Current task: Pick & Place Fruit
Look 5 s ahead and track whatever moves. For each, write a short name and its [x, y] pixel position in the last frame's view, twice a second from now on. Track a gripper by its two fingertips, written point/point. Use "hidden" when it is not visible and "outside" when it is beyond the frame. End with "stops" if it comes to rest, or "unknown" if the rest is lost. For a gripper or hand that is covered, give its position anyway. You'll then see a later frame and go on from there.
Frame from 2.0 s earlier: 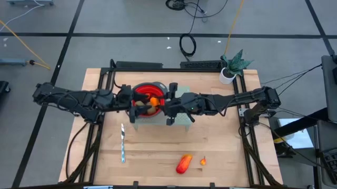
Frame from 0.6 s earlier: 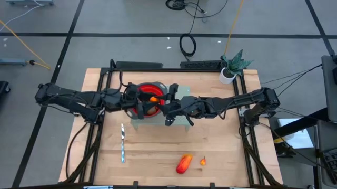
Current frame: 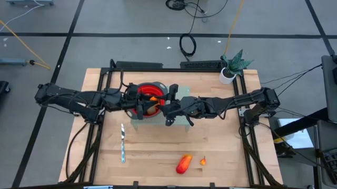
small orange fruit: [154, 100] [152, 99] [145, 95] stops
robot's left gripper: [157, 98]/[158, 101] [155, 96]/[156, 100] [145, 90]/[147, 93] [144, 92]/[146, 94] [143, 93]/[146, 95] [143, 93]/[146, 95] [143, 93]/[146, 95] [144, 92]/[146, 95] [146, 93]/[148, 97] [144, 92]/[146, 96] [143, 91]/[146, 97]
robot's right gripper: [155, 104]/[155, 97] [158, 109]/[159, 99] [163, 112]/[165, 103] [168, 113]/[168, 113] [177, 113]/[177, 113] [194, 109]/[194, 109] [205, 113]/[205, 113] [211, 110]/[211, 110] stops

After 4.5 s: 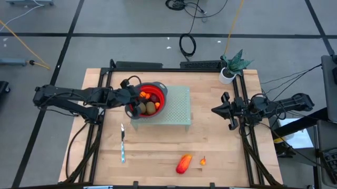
robot's left gripper: [144, 92]/[146, 96] [143, 91]/[146, 97] [141, 86]/[145, 95] [128, 86]/[131, 95] [121, 87]/[123, 96] [122, 89]/[123, 99] [122, 97]/[121, 106] [119, 100]/[117, 109] stops
robot's right gripper: [211, 110]/[211, 110] [211, 110]/[211, 110] [212, 111]/[212, 111] [209, 113]/[209, 113] [209, 114]/[209, 114] [209, 122]/[209, 122] [203, 129]/[203, 129] [197, 133]/[197, 133] [193, 141]/[193, 141] [203, 158]/[203, 158] [209, 161]/[209, 161]

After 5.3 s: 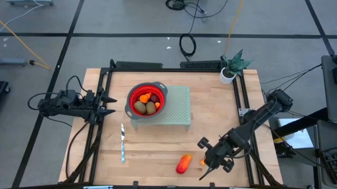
small yellow-red pear: [203, 161] [203, 161] [203, 161] [203, 161] [203, 161] [203, 161] [202, 162] [202, 161] [202, 159] [198, 150] [191, 129]
robot's right gripper: [208, 162]/[208, 161] [209, 163]/[206, 159] [208, 167]/[203, 162] [206, 168]/[201, 162] [206, 167]/[201, 162] [205, 165]/[200, 160] [203, 168]/[198, 162] [204, 167]/[200, 162] [203, 166]/[201, 163] [196, 155]/[194, 151] [188, 132]/[187, 128]

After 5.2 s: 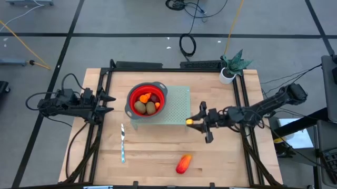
small yellow-red pear: [190, 122] [191, 103] [190, 102] [190, 102] [190, 102] [188, 108] [187, 119] [186, 122] [180, 124] [175, 126] [172, 127]
robot's left gripper: [117, 100]/[114, 109] [117, 100]/[114, 109] [115, 98]/[112, 107] [118, 93]/[116, 103] [136, 97]/[136, 108] [151, 100]/[151, 112] [167, 107]/[166, 119] [179, 115]/[177, 127] [179, 118]/[176, 129] [177, 122]/[174, 133] [177, 125]/[173, 136]
robot's right gripper: [187, 125]/[186, 121] [187, 104]/[187, 102] [188, 99]/[187, 99] [188, 99]/[187, 99] [187, 101]/[187, 99] [185, 108]/[185, 106] [185, 120]/[184, 118] [185, 124]/[184, 121] [180, 124]/[179, 123] [172, 128]/[171, 126] [170, 128]/[169, 126]

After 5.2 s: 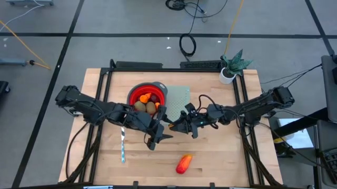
small yellow-red pear: [171, 127] [172, 127] [172, 127] [171, 127] [171, 126] [171, 126] [171, 126] [171, 125] [169, 122] [161, 113] [153, 105]
robot's left gripper: [177, 125]/[173, 136] [177, 124]/[173, 135] [176, 126]/[174, 131] [175, 127]/[174, 132] [175, 125]/[172, 133] [176, 124]/[173, 132] [176, 125]/[174, 129] [176, 124]/[174, 128] [174, 122]/[172, 126] [165, 112]/[164, 116] [153, 97]/[153, 102]

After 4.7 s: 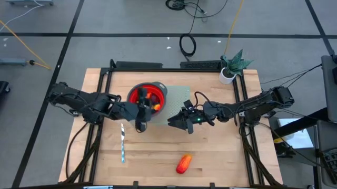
small yellow-red pear: [156, 108] [151, 104] [146, 100] [142, 96] [137, 97] [137, 96] [137, 95] [137, 94] [141, 93] stops
robot's left gripper: [160, 105]/[159, 109] [152, 96]/[152, 100] [144, 95]/[145, 99] [135, 95]/[137, 98] [136, 97]/[137, 100] [136, 95]/[138, 100] [136, 93]/[138, 100] [132, 88]/[135, 95] [127, 93]/[128, 96] [126, 105]/[125, 106] [119, 114]/[119, 115]
robot's right gripper: [168, 123]/[167, 120] [169, 128]/[169, 127] [172, 127]/[172, 127] [173, 127]/[173, 127] [173, 127]/[173, 127] [173, 127]/[173, 126] [174, 129]/[174, 129] [180, 145]/[180, 145] [184, 154]/[184, 154] [186, 164]/[186, 164] [182, 163]/[182, 163]

